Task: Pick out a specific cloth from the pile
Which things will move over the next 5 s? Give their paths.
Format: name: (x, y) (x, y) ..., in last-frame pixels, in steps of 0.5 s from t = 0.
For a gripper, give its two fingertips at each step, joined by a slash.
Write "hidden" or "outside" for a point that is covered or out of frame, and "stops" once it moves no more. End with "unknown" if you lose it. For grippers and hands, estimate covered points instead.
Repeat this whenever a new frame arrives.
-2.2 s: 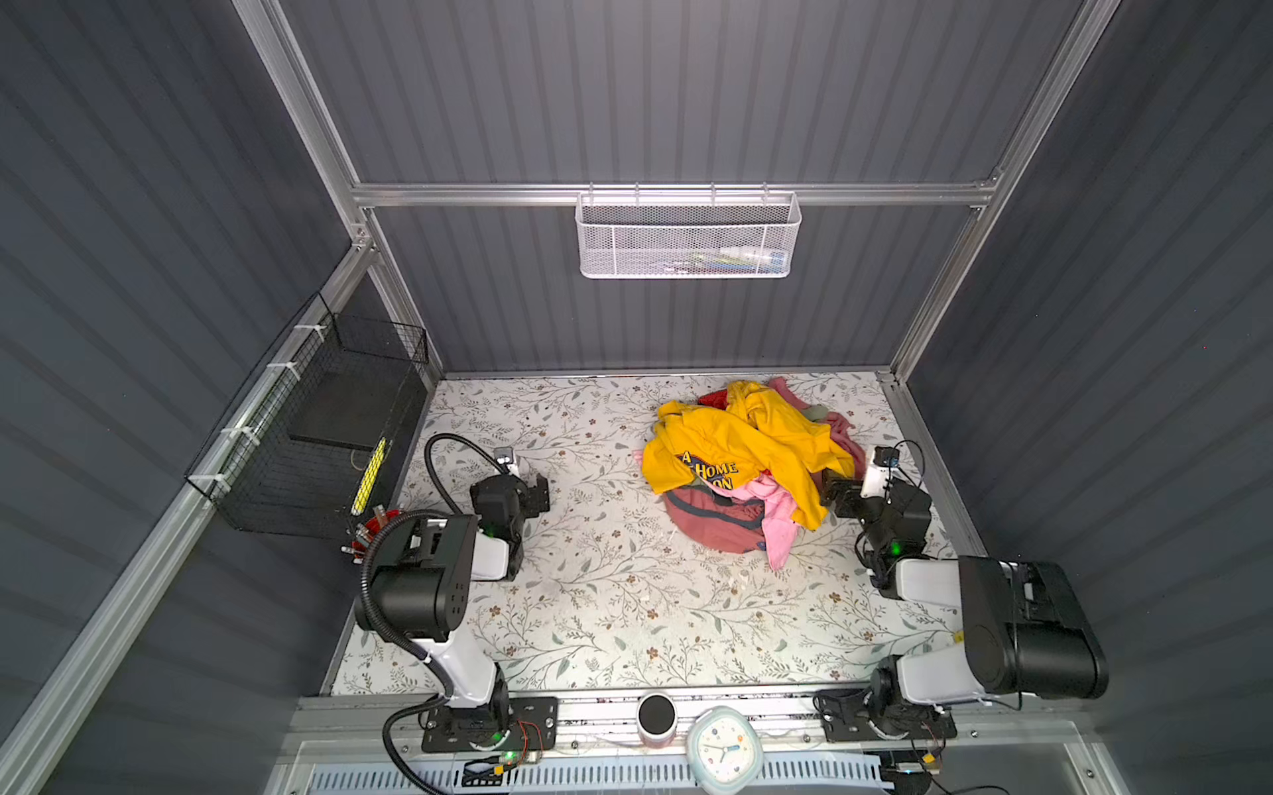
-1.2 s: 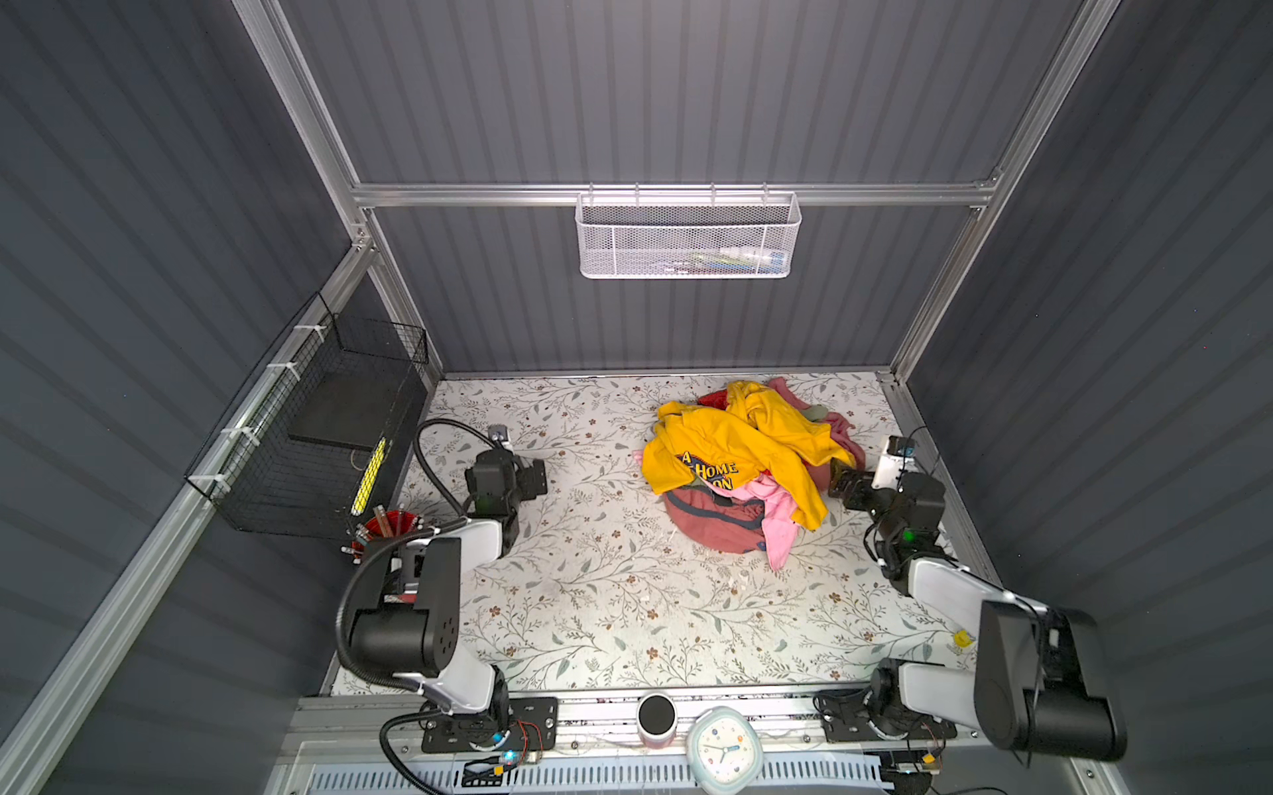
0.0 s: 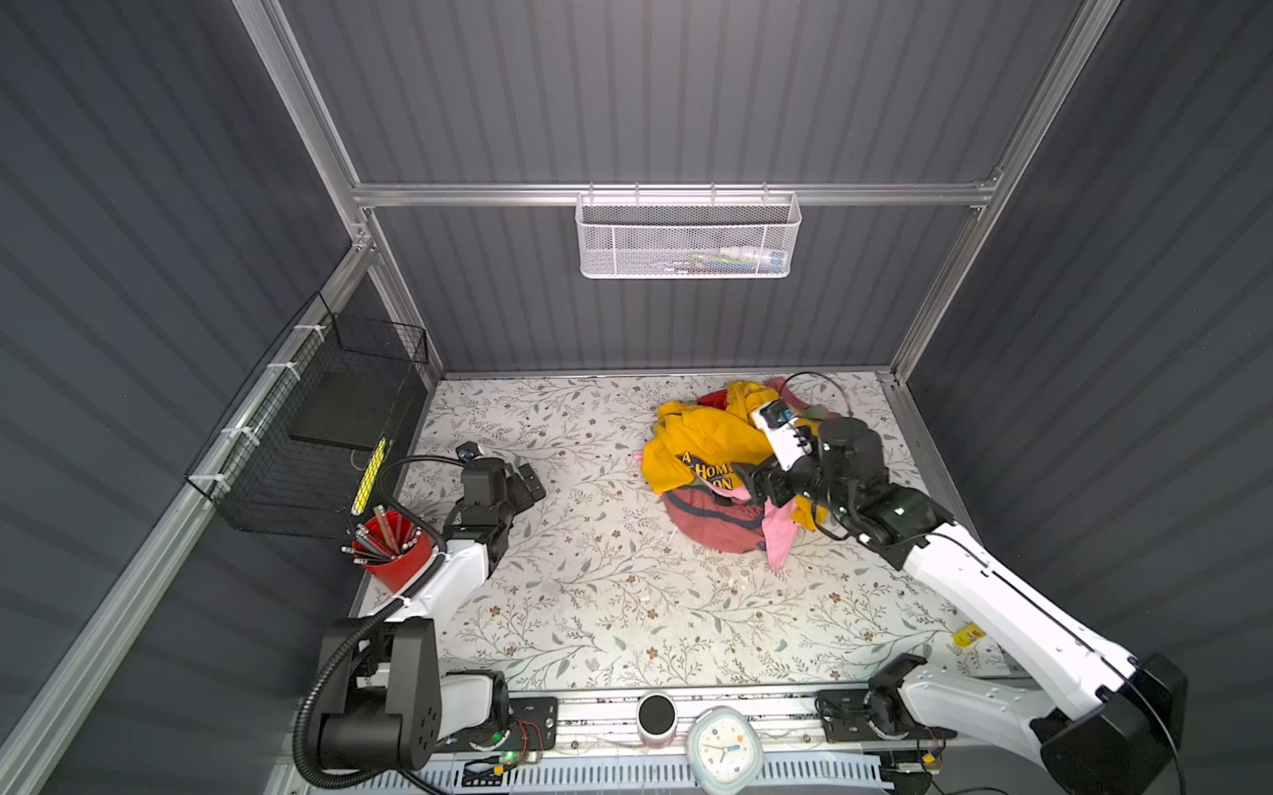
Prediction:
faded red printed shirt: (718, 513) (718, 513) (718, 513) (718, 513) (721, 510) (733, 497) (754, 476) (758, 479) stops
right gripper: (748, 499)/(732, 465) (710, 533)/(708, 511) (705, 543)/(699, 523) (702, 541)/(699, 527) (705, 531)/(703, 523) (720, 501)/(719, 493) (751, 459)/(751, 451) (758, 462)/(758, 454) (752, 472)/(752, 464) stops

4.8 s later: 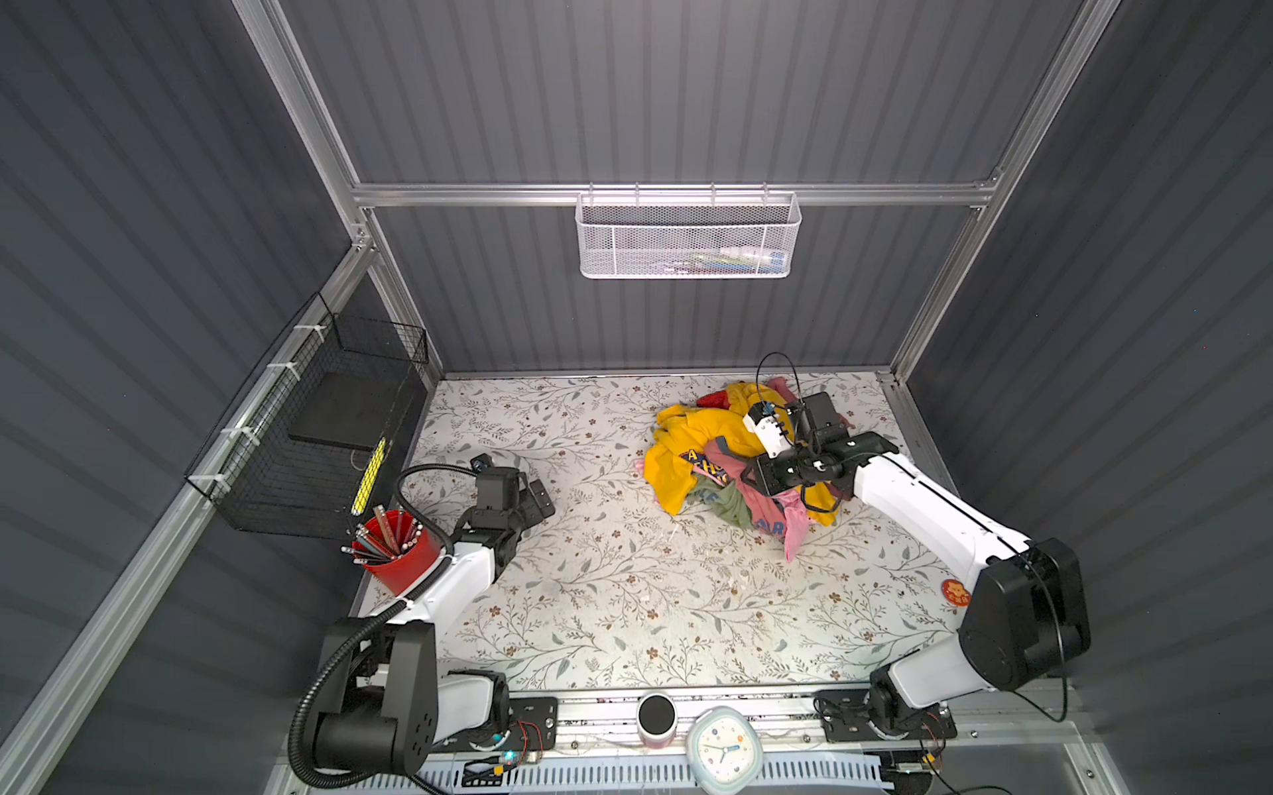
faded red printed shirt: (754, 487) (755, 485) (762, 466) (770, 448) (773, 426) (768, 401) (750, 438) (749, 463) (762, 477) (758, 453) (738, 431)
light pink cloth: (786, 515) (786, 512) (775, 491) (768, 478) (769, 480) (768, 477) (769, 507) (769, 526) (768, 535) (764, 515) (762, 495)
left gripper: (539, 481)/(555, 511) (539, 481)/(555, 511) (556, 480)/(569, 511) (576, 480)/(585, 514) (600, 481)/(606, 516) (633, 475)/(634, 513) (700, 447)/(698, 478) (735, 428)/(731, 449) (740, 417)/(738, 427) (732, 386)/(732, 396) (716, 358)/(716, 370)
right gripper: (744, 477)/(744, 469) (747, 472)/(747, 464) (753, 440)/(753, 432) (764, 403)/(764, 395) (774, 361)/(774, 353) (770, 316)/(770, 308) (755, 359)/(755, 351) (761, 393)/(761, 384) (786, 417)/(786, 407) (790, 427)/(798, 409) (792, 437)/(800, 417)

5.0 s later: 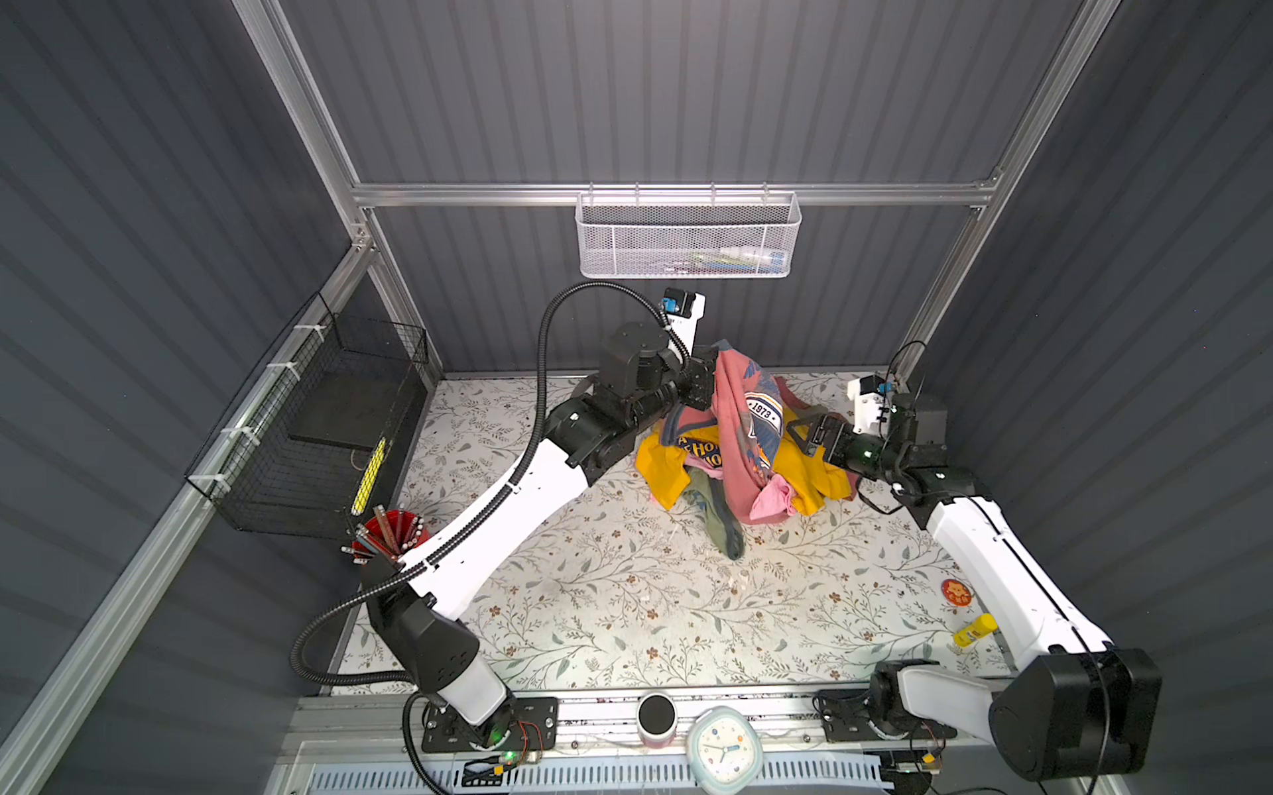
faded red printed shirt: (738, 431) (724, 427) (710, 423) (648, 429) (630, 437) (530, 452) (517, 459) (548, 469) (546, 480) (546, 490) (550, 495)
light pink cloth: (762, 495) (764, 479) (762, 475) (750, 533) stops
left gripper: (716, 358)/(716, 370) (692, 342)/(692, 354) (680, 330)/(680, 342) (633, 302)/(634, 314) (577, 304)/(580, 314) (519, 317)/(525, 325) (519, 333)/(527, 339) (538, 381)/(547, 387) (517, 422)/(528, 427) (514, 452)/(528, 456) (546, 471)/(565, 476)
right gripper: (792, 437)/(800, 417) (784, 451)/(790, 433) (778, 481)/(784, 463) (772, 491)/(778, 473) (783, 485)/(787, 464) stops

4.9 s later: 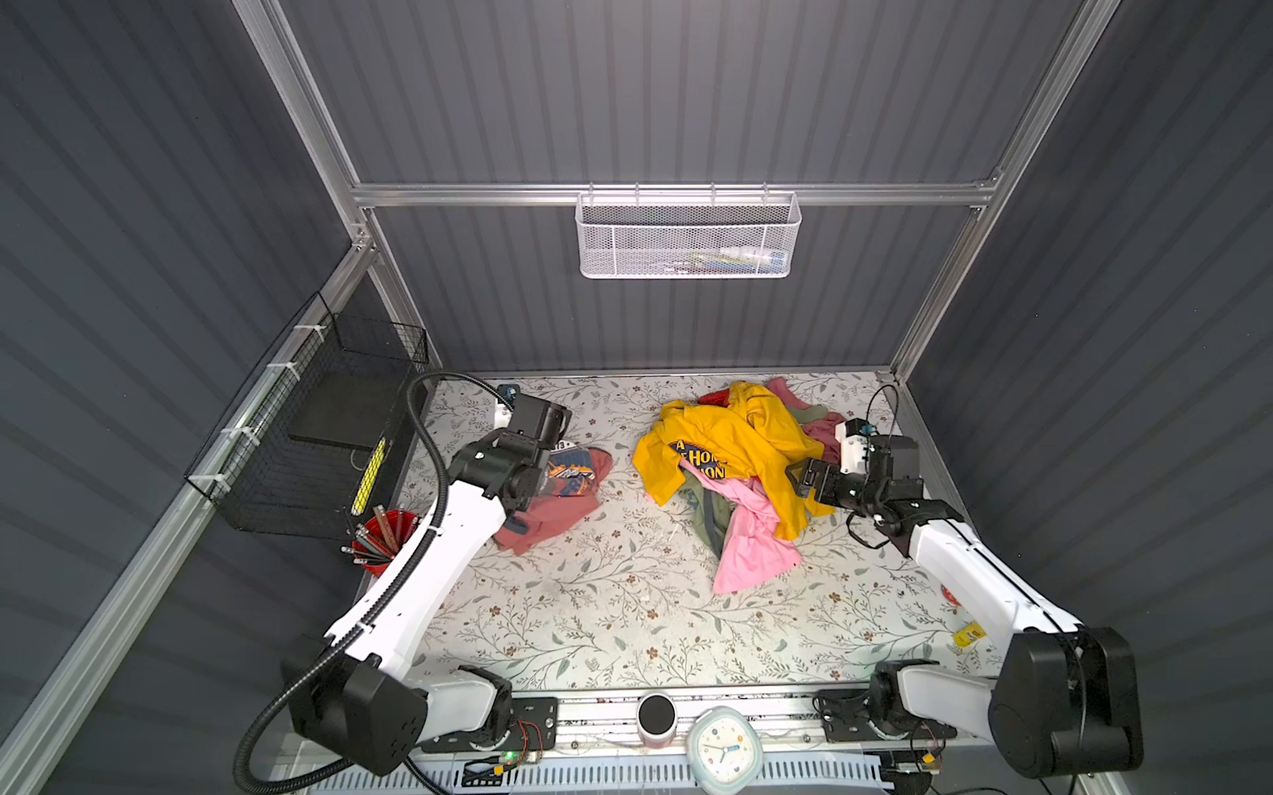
faded red printed shirt: (549, 495) (551, 497) (554, 499) (555, 499) (554, 500) (554, 500) (558, 498) (552, 481) (542, 461) (537, 456) (533, 453)
left gripper: (537, 465)/(557, 471) (569, 486)/(587, 488) (594, 505)/(610, 505) (598, 513)/(616, 511) (586, 512)/(606, 512) (579, 512)/(600, 514) (583, 512)/(601, 516) (570, 492)/(587, 496) (555, 471)/(571, 475) (553, 471)/(570, 475) (546, 465)/(567, 469)

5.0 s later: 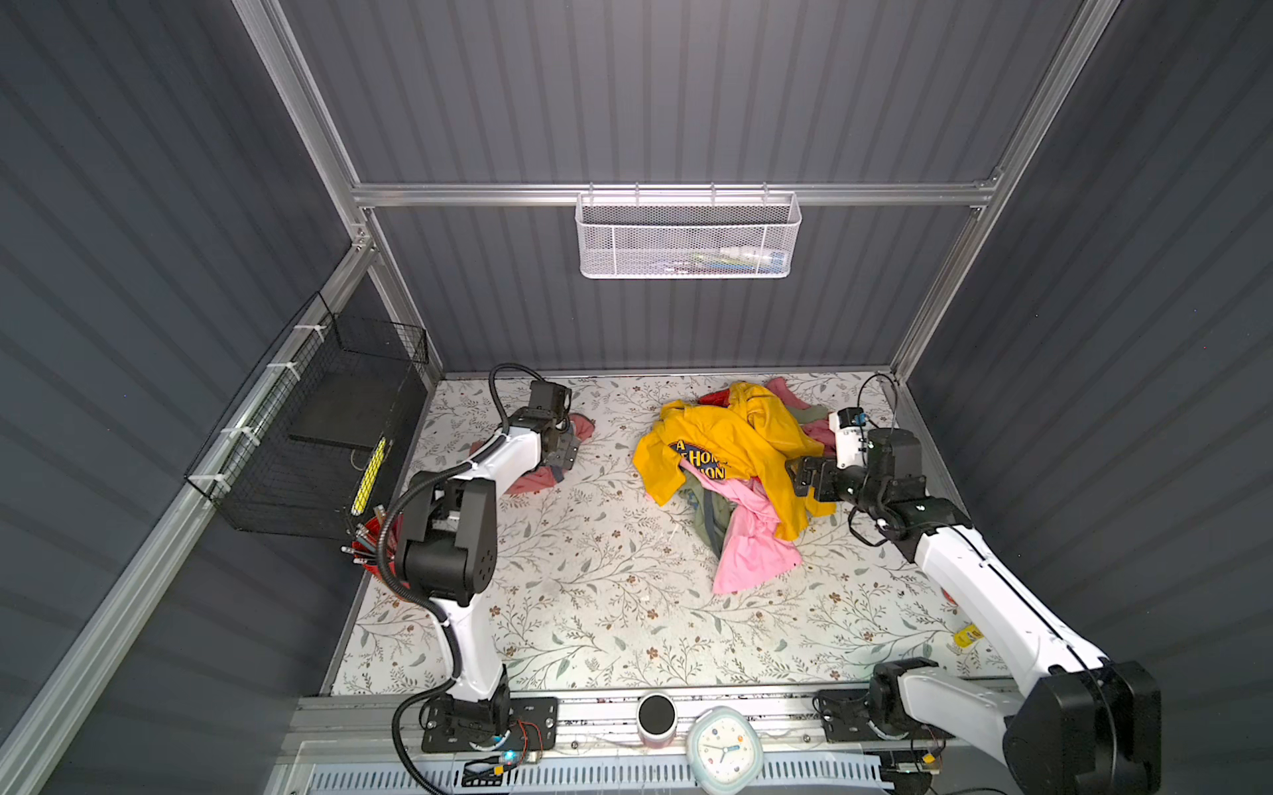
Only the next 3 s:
left gripper: (545, 463)/(567, 467) (537, 455)/(563, 455) (534, 480)/(560, 480) (526, 492)/(552, 492) (515, 499)/(543, 499) (526, 491)/(551, 491) (521, 481)/(547, 481)
right gripper: (796, 493)/(790, 461) (815, 515)/(818, 483) (820, 519)/(825, 489) (822, 512)/(828, 485) (824, 501)/(829, 477) stops

